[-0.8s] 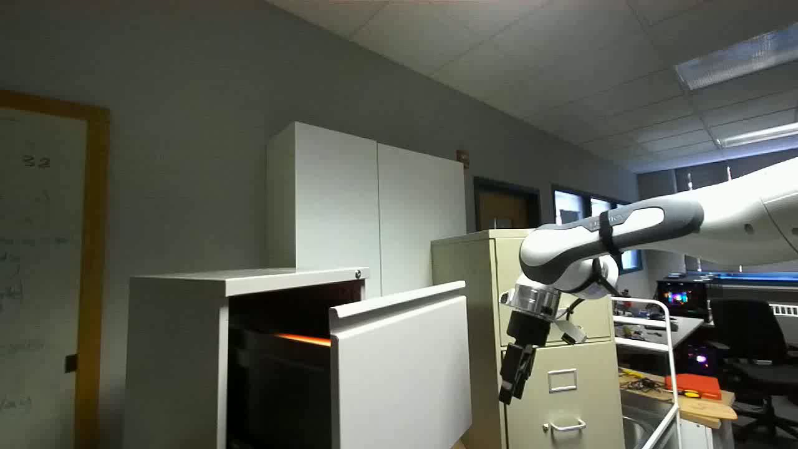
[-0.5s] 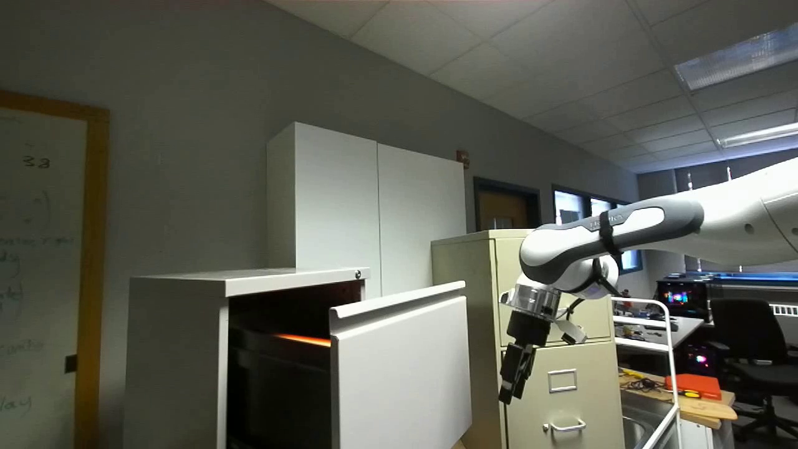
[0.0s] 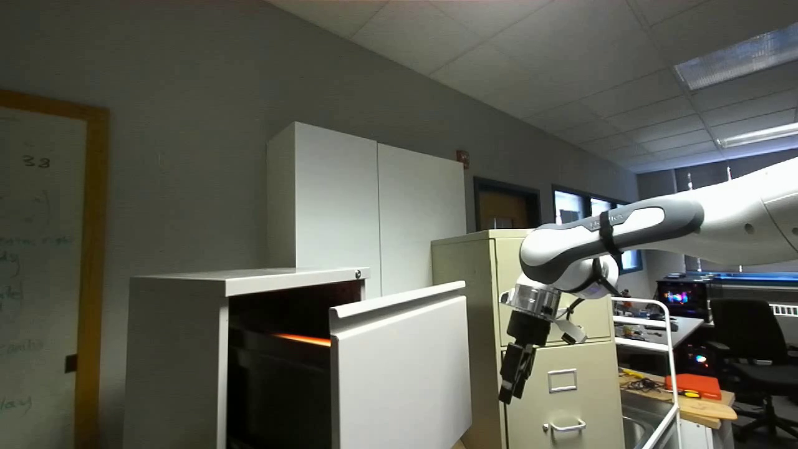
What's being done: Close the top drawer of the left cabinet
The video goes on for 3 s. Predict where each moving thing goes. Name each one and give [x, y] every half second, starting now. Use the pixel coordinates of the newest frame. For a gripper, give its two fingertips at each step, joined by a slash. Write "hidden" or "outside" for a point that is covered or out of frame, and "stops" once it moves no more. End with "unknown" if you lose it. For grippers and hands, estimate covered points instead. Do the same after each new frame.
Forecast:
white cabinet drawer: [358, 374] [358, 374] [358, 374] [357, 374] [354, 373] [339, 371] [316, 368]
gripper: [516, 398]/[506, 403] [517, 398]/[507, 404] [514, 396]/[503, 403] [496, 397]/[492, 402] [452, 384]/[452, 385] [414, 365]/[414, 365] [369, 337]/[369, 337]

